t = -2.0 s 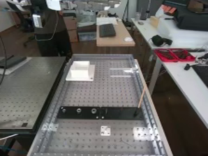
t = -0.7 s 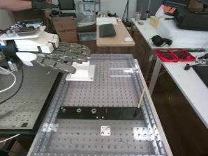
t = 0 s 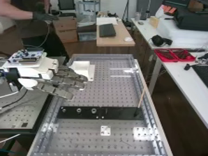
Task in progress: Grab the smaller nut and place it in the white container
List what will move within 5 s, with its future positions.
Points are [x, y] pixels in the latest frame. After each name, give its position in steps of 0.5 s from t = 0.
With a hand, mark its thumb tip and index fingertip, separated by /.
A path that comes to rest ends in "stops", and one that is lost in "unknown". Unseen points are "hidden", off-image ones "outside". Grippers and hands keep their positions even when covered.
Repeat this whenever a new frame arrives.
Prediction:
five-fingered robot hand: [58, 79]/[73, 73] [59, 89]/[72, 84] [60, 98]/[71, 94] [60, 102]/[70, 100] [61, 104]/[69, 102] [61, 106]/[68, 104] [62, 109]/[67, 108] [62, 110]/[66, 110] [62, 109]/[67, 108] [62, 110]/[66, 109] [62, 111]/[66, 110]
black-gloved human hand: [52, 15]/[59, 18] [52, 19]/[59, 23] [53, 24]/[59, 27] [53, 26]/[59, 29] [53, 27]/[59, 30] [53, 28]/[59, 31] [53, 29]/[59, 33] [53, 30]/[59, 34] [53, 30]/[59, 34] [53, 30]/[59, 35] [53, 31]/[59, 35]

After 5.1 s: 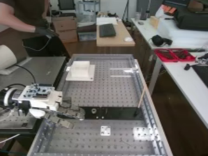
five-fingered robot hand: [62, 111]/[66, 110] [62, 111]/[66, 111] [62, 111]/[66, 110] [63, 106]/[67, 105] [64, 98]/[68, 97] [66, 87]/[70, 86] [74, 66]/[77, 66] [78, 60]/[81, 60] [80, 62]/[83, 62] [80, 64]/[87, 63] [80, 52]/[95, 49]
black-gloved human hand: [53, 31]/[59, 36] [54, 32]/[59, 36] [54, 32]/[60, 36] [54, 28]/[60, 32] [54, 23]/[61, 26] [56, 18]/[62, 21] [62, 14]/[67, 16] [63, 14]/[69, 16] [64, 16]/[69, 18] [64, 15]/[70, 17] outside

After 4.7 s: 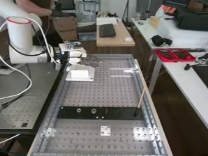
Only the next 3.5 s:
five-fingered robot hand: [79, 64]/[90, 63] [81, 45]/[99, 40] [83, 30]/[107, 22] [86, 28]/[111, 20] [88, 27]/[113, 18] [89, 27]/[114, 18] [90, 27]/[115, 18] [91, 27]/[115, 18]

